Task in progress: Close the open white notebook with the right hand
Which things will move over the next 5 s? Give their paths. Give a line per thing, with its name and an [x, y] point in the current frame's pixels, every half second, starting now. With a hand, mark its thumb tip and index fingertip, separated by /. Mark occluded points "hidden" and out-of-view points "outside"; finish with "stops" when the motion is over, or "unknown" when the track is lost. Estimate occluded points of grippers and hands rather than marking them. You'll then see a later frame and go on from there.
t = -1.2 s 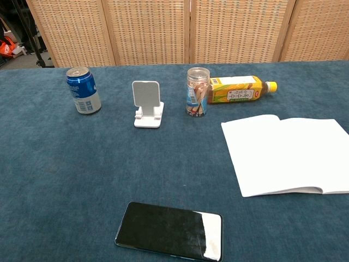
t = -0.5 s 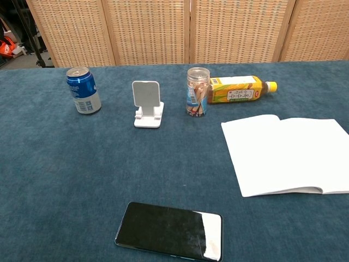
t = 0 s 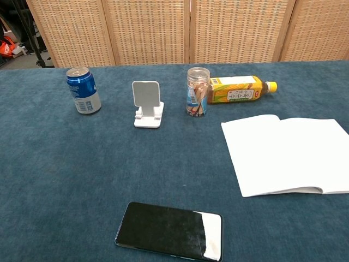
right robot hand: outside outside [348, 163]/[329, 94] [346, 168]/[325, 98] [334, 177]/[312, 109] [315, 183]/[294, 119] [300, 189]/[282, 123] [294, 196]/[277, 124] [287, 195]/[271, 126] [284, 192]/[271, 126] [285, 193]/[272, 129]

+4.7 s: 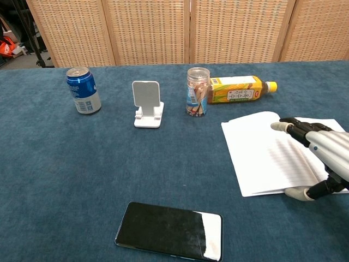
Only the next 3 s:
white notebook with yellow spine: [298, 154] [298, 155] [299, 153] [303, 140] [312, 135] [322, 132] [330, 138]
right robot hand: [284, 191]/[271, 126] [285, 195]/[273, 131] [284, 193]/[274, 130] [292, 168]/[283, 118] [302, 155]/[294, 104] [317, 143]/[314, 86] outside

